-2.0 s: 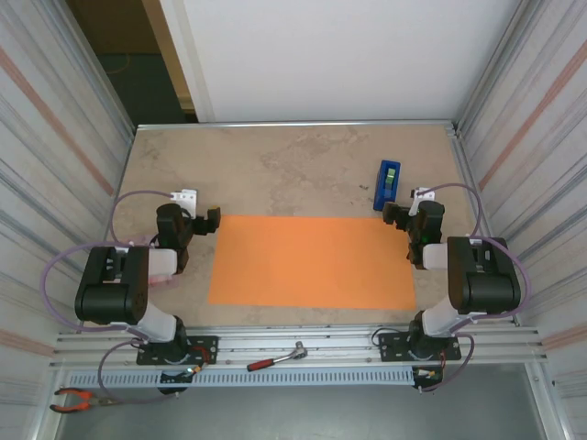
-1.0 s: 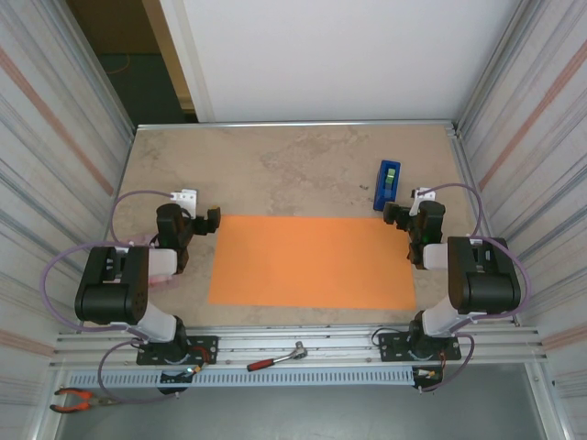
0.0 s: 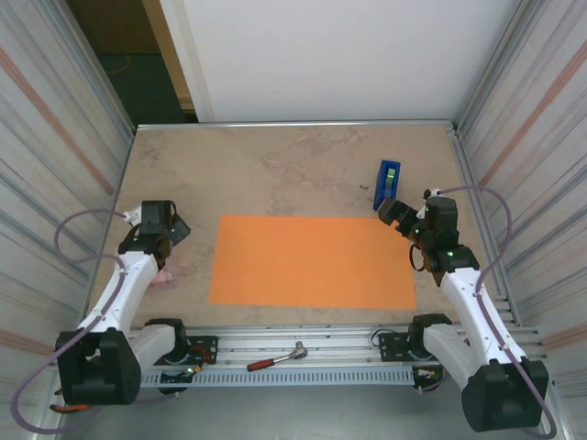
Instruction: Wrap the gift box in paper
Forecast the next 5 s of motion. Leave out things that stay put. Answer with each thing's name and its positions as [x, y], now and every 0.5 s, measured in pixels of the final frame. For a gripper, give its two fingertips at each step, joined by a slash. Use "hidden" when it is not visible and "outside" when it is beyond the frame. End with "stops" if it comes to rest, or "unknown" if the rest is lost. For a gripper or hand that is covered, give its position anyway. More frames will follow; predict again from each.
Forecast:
pink marbled gift box: [147, 260] [172, 218] [196, 175] [234, 180] [271, 184] [278, 185] [283, 185] [295, 209] [311, 249] [317, 258] [314, 255]
robot's left gripper: [146, 247]/[174, 226] [154, 231]/[181, 213] [202, 159]/[229, 153] [269, 165]/[297, 165] [244, 173]/[269, 168] [248, 189]/[264, 182] [259, 185]/[268, 181] [271, 198]/[283, 196] [286, 254]/[299, 255] [271, 247]/[286, 244] [257, 248]/[269, 242]
robot's right gripper: [387, 205]/[413, 220] [369, 216]/[395, 227] [369, 222]/[396, 232] [367, 223]/[395, 234] [338, 186]/[361, 196] [299, 175]/[318, 184] [297, 177]/[303, 181] [312, 192]/[320, 196] [330, 253]/[339, 256] [342, 241]/[363, 253] [360, 251]/[363, 253]

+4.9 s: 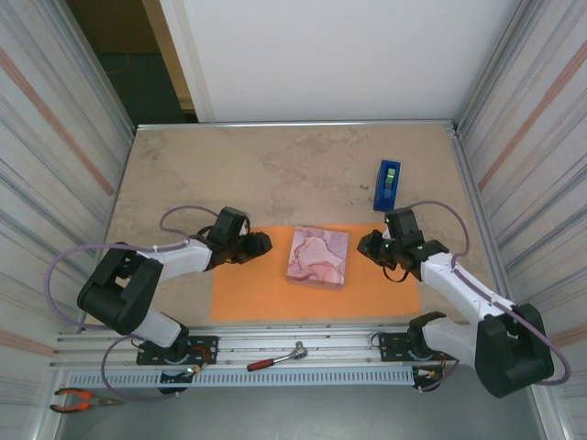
pink marbled gift box: [317, 258] [301, 243] [288, 229] [283, 223] [283, 223] [285, 223] [287, 232] stops
orange wrapping paper: [315, 271] [297, 256] [286, 243] [283, 237] stops
robot's left gripper: [258, 250]/[269, 245] [244, 238]/[254, 231] [227, 223]/[238, 216] [223, 202]/[239, 194] [249, 225]/[265, 218] [261, 230]/[273, 225] [264, 244]/[277, 239] [265, 245]/[277, 241] [265, 245]/[278, 241] [261, 242]/[277, 237] [231, 242]/[248, 233]
robot's right gripper: [360, 246]/[364, 249] [352, 256]/[352, 256] [330, 224]/[330, 224] [318, 203]/[335, 211] [299, 218]/[317, 225] [300, 221]/[309, 225] [305, 228]/[314, 232] [306, 231]/[315, 234] [306, 226]/[314, 229] [312, 223]/[329, 230] [366, 234]/[383, 245]

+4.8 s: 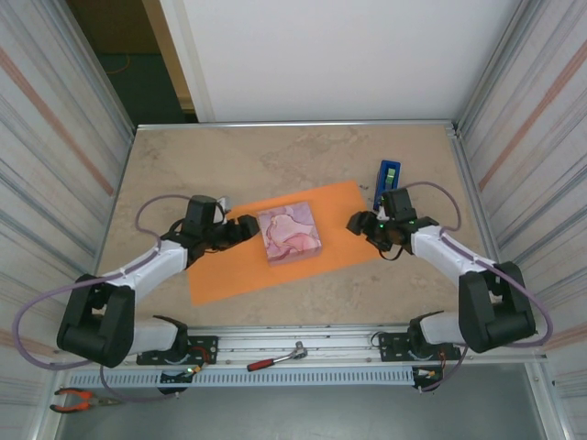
pink marbled gift box: [289, 233] [288, 230] [287, 226] [287, 226] [287, 226] [286, 222] stops
orange wrapping paper: [282, 241] [281, 236] [281, 231] [281, 231] [281, 231] [280, 230] stops
robot's left gripper: [241, 235]/[258, 227] [229, 242]/[245, 232] [228, 227]/[244, 217] [246, 228]/[262, 221] [254, 233]/[268, 228] [262, 230]/[273, 226] [262, 227]/[273, 223] [262, 227]/[274, 222] [262, 226]/[274, 222] [254, 216]/[269, 210] [249, 218]/[265, 213]
robot's right gripper: [350, 226]/[366, 236] [371, 238]/[387, 249] [365, 241]/[381, 252] [319, 219]/[336, 227] [300, 222]/[316, 228] [301, 216]/[310, 220] [302, 215]/[311, 218] [303, 214]/[311, 218] [303, 212]/[312, 216] [324, 216]/[339, 224] [363, 240]/[381, 248]

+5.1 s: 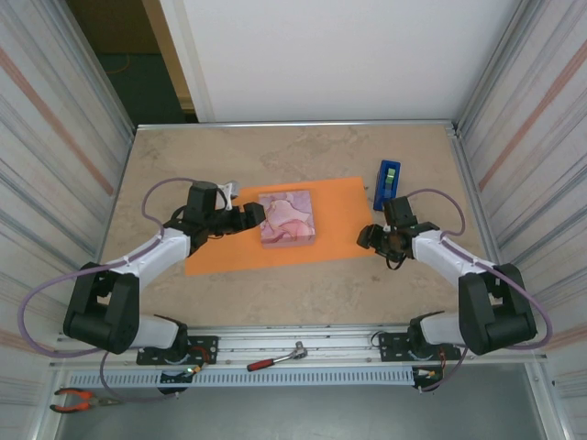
robot's left gripper: [250, 219]/[266, 214] [250, 219]/[266, 214] [250, 220]/[266, 214] [251, 220]/[266, 215] [251, 222]/[267, 216] [256, 229]/[271, 224] [260, 228]/[272, 224] [261, 223]/[273, 219] [261, 223]/[273, 220] [259, 222]/[274, 218] [249, 216]/[265, 211]
robot's right gripper: [363, 241]/[381, 249] [361, 245]/[377, 251] [348, 232]/[364, 238] [350, 219]/[364, 226] [354, 213]/[372, 221] [315, 210]/[332, 216] [303, 216]/[314, 219] [304, 208]/[311, 210] [303, 209]/[311, 212] [302, 210]/[317, 216] [357, 229]/[375, 238]

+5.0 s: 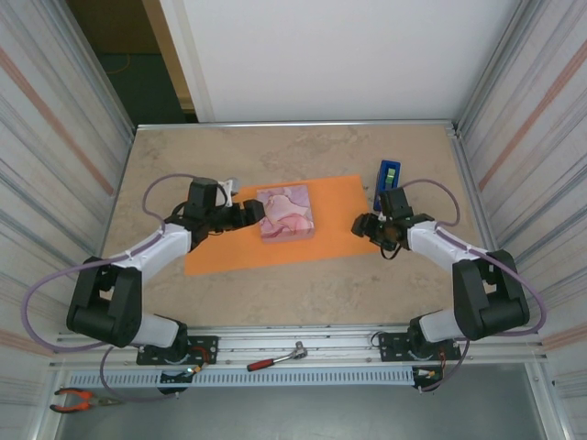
orange wrapping paper: [280, 225] [280, 225] [278, 225] [276, 224] [275, 223] [272, 223] [265, 222] [258, 221] [254, 221] stops
robot's left gripper: [249, 216]/[265, 211] [252, 220]/[268, 216] [252, 220]/[268, 216] [252, 220]/[268, 216] [252, 219]/[268, 214] [254, 212]/[269, 207] [263, 201]/[279, 196] [270, 200]/[286, 195] [274, 204]/[284, 201] [280, 204]/[280, 203] [273, 207]/[273, 207]
robot's right gripper: [356, 229]/[374, 237] [358, 238]/[375, 245] [345, 229]/[363, 236] [338, 204]/[353, 211] [347, 210]/[358, 215] [331, 218]/[331, 218] [298, 225]/[298, 225] [290, 229]/[290, 229] [288, 232]/[288, 232] [291, 212]/[306, 213] [293, 203]/[300, 205]

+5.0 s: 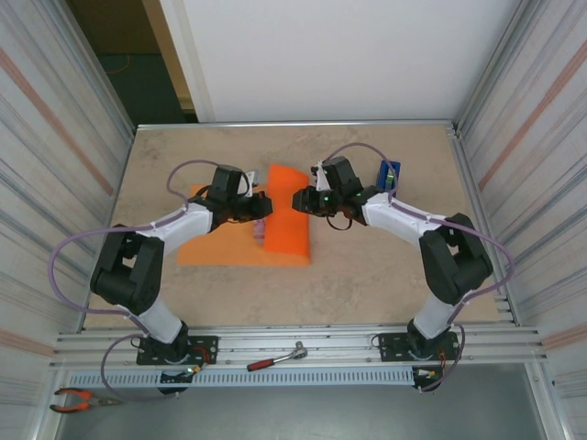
pink marbled gift box: [280, 215] [279, 215] [279, 215] [278, 215] [280, 215] [292, 222] [293, 224] [293, 224] [293, 224] [296, 225] [300, 225]
orange wrapping paper: [252, 221] [252, 221] [251, 222] [250, 222] [252, 221] [262, 227] [264, 228] [263, 228] [263, 228] [266, 229] [270, 230]
robot's left gripper: [272, 207]/[273, 207] [262, 207]/[270, 205] [245, 206]/[265, 200] [255, 215]/[271, 210] [258, 214]/[269, 211] [271, 221]/[281, 219] [271, 221]/[279, 219] [257, 211]/[273, 205] [267, 219]/[285, 214] [275, 221]/[288, 218] [277, 222]/[289, 220]
robot's right gripper: [293, 203]/[299, 205] [291, 211]/[292, 212] [291, 212]/[292, 212] [290, 212]/[292, 212] [303, 208]/[309, 210] [313, 216]/[314, 217] [304, 220]/[304, 220] [303, 220]/[303, 220] [303, 220]/[303, 220] [308, 217]/[308, 217] [319, 205]/[319, 205]

